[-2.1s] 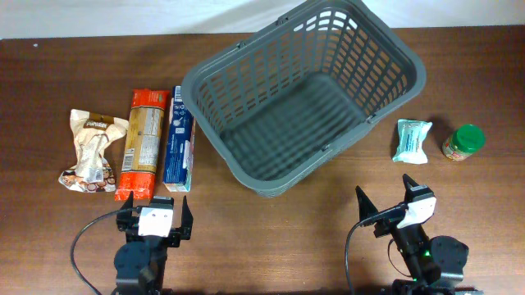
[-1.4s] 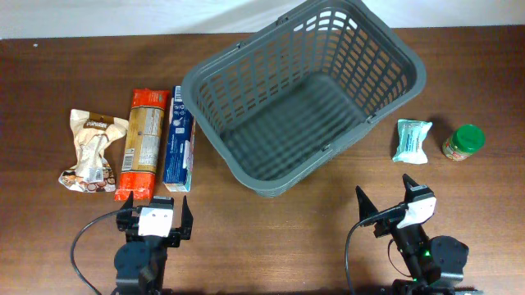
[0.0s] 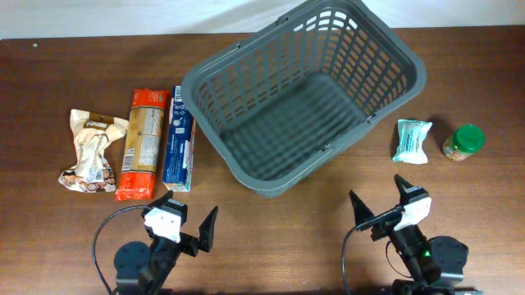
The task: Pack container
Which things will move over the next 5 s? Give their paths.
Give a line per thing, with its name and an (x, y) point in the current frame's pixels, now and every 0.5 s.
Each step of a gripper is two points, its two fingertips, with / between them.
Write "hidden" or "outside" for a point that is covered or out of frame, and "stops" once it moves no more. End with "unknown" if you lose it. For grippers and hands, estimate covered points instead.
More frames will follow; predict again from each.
grey plastic basket: (304, 97) (304, 97) (304, 97) (304, 97) (304, 97) (304, 97) (304, 97) (303, 96) (303, 95) (303, 92) (305, 83)
robot's left gripper: (177, 196)/(215, 208) (157, 183)/(202, 196) (143, 132)/(193, 140) (162, 138)/(181, 139) (196, 174)/(196, 174) (255, 224)/(255, 224) (289, 208)/(289, 208) (300, 198)/(300, 198) (297, 193)/(297, 193) (293, 189)/(293, 189) (273, 169)/(273, 169)
robot's right gripper: (354, 191)/(392, 177) (360, 200)/(401, 182) (404, 143)/(459, 134) (410, 134)/(437, 132) (417, 120)/(417, 120) (422, 79)/(422, 79) (410, 72)/(410, 72) (397, 80)/(397, 80) (393, 87)/(393, 87) (384, 92)/(384, 92) (385, 103)/(385, 103)

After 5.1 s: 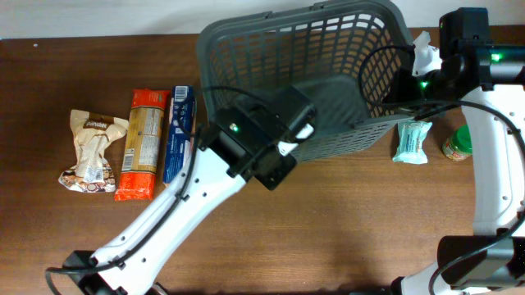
grey plastic basket: (306, 81) (314, 75) (316, 75) (316, 75) (316, 75) (314, 74) (306, 74) stops
robot's left gripper: (267, 163)/(267, 163) (253, 139)/(253, 139) (236, 143)/(245, 149) (142, 156)/(180, 166) (100, 163)/(145, 164) (98, 163)/(146, 164) (98, 163)/(146, 164) (93, 161)/(152, 162) (91, 142)/(148, 139) (133, 127)/(176, 128) (162, 143)/(197, 145)
robot's right gripper: (385, 104)/(385, 104) (384, 104)/(384, 104) (390, 81)/(390, 81) (437, 63)/(437, 63) (450, 70)/(450, 70) (428, 71)/(428, 71) (413, 68)/(413, 68) (444, 81)/(444, 81) outside outside outside

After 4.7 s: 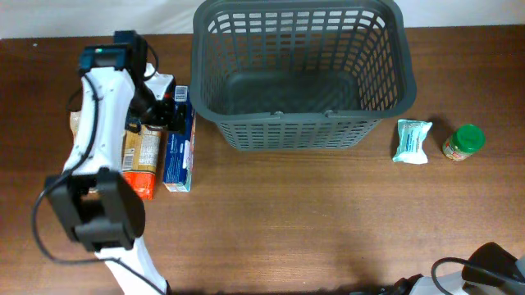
blue tissue multipack: (179, 138) (179, 138) (180, 144) (135, 81) (155, 56) (222, 53) (289, 50) (286, 77) (284, 87) stops
robot's left gripper: (146, 132)/(185, 134) (173, 147)/(205, 150) (184, 156)/(188, 156) (139, 71)/(145, 71) (169, 3)/(177, 10) (298, 23)/(299, 31) (288, 53)/(288, 59) (277, 51)/(281, 90) (195, 5)/(233, 51) (116, 61)/(162, 77) (119, 124)/(158, 124)

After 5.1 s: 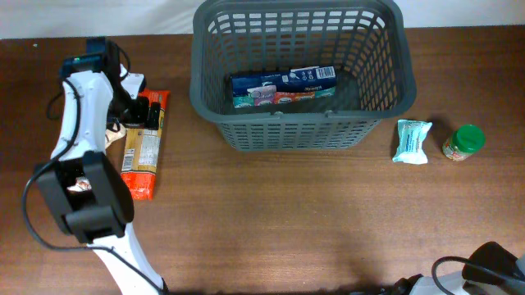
orange spaghetti packet: (142, 144) (142, 144) (134, 114) (127, 84) hidden hidden (298, 94) (297, 114) stops
robot's left gripper: (121, 129)/(159, 129) (130, 149)/(166, 146) (146, 150)/(150, 150) (137, 123)/(140, 123) (164, 10)/(168, 12) (277, 42)/(278, 46) (294, 104)/(294, 106) (280, 81)/(295, 115) (99, 5)/(153, 33) (57, 105)/(101, 99) (75, 153)/(110, 146)

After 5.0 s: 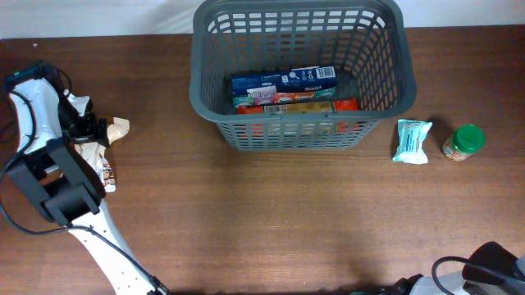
beige and brown pouch: (93, 152) (95, 151) (108, 122) (136, 51) (245, 30) (307, 52) (302, 81) (297, 111) stops
robot's left gripper: (75, 153)/(110, 146) (92, 158)/(102, 156) (106, 136)/(106, 136) (113, 34)/(113, 34) (242, 16)/(242, 16) (296, 77)/(296, 77) (292, 90)/(296, 110) (225, 12)/(261, 50) (17, 64)/(82, 57) (57, 122)/(107, 110) (59, 125)/(109, 113)
robot's right gripper: outside outside outside outside outside outside outside outside outside outside (511, 105)/outside

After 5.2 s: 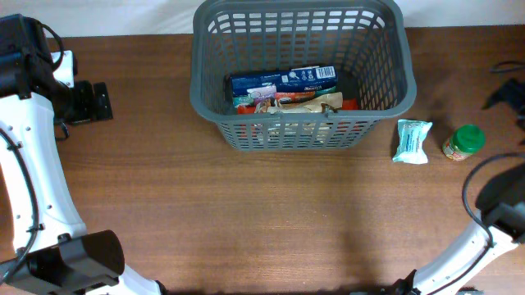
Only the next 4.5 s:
green-lidded jar: (463, 143) (463, 143) (463, 143) (463, 143) (462, 143) (461, 143) (461, 138) (479, 89) hidden hidden
robot's right gripper: (486, 109)/(519, 140) (461, 114)/(495, 139) (445, 131)/(477, 154) (443, 134)/(471, 154) (441, 138)/(468, 158) (444, 140)/(465, 155) (443, 141)/(462, 155) (470, 89)/(489, 106) (408, 44)/(440, 48) (336, 63)/(362, 62)

